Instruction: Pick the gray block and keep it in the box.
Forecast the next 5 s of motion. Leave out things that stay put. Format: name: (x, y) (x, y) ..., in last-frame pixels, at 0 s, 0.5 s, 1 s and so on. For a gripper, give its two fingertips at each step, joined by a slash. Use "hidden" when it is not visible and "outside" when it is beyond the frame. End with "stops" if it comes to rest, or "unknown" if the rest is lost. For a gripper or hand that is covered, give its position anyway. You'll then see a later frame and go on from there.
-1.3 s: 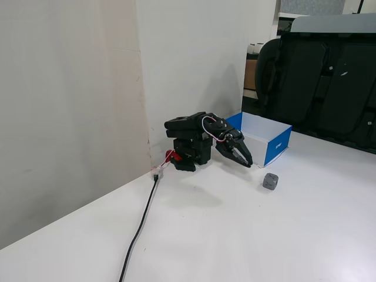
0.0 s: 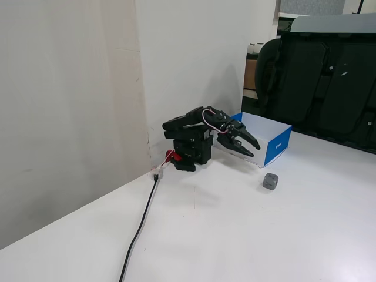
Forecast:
gray block: (270, 182) (270, 182) (270, 182) (270, 182) (270, 182) (269, 180) (273, 160) (271, 128) (263, 103) (260, 115) (263, 139)
black robot gripper: (253, 156)/(259, 149) (260, 151)/(271, 144) (262, 156)/(278, 151) (260, 167)/(282, 166) (262, 174)/(286, 176) (263, 179)/(281, 182) (268, 162)/(281, 163) (267, 132)/(279, 129) (262, 110)/(269, 102) (258, 114)/(267, 106) (261, 118)/(272, 111)

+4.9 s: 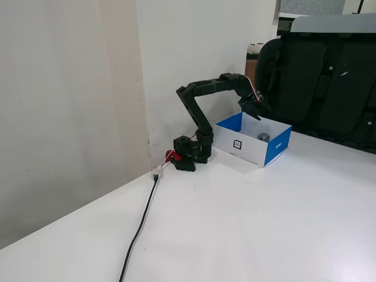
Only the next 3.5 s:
black robot gripper: (260, 120)/(271, 112) (266, 112)/(274, 111) (277, 118)/(282, 116) (270, 129)/(272, 125) (261, 140)/(262, 136) (251, 159)/(253, 156) (243, 170)/(246, 167) (243, 170)/(245, 168)

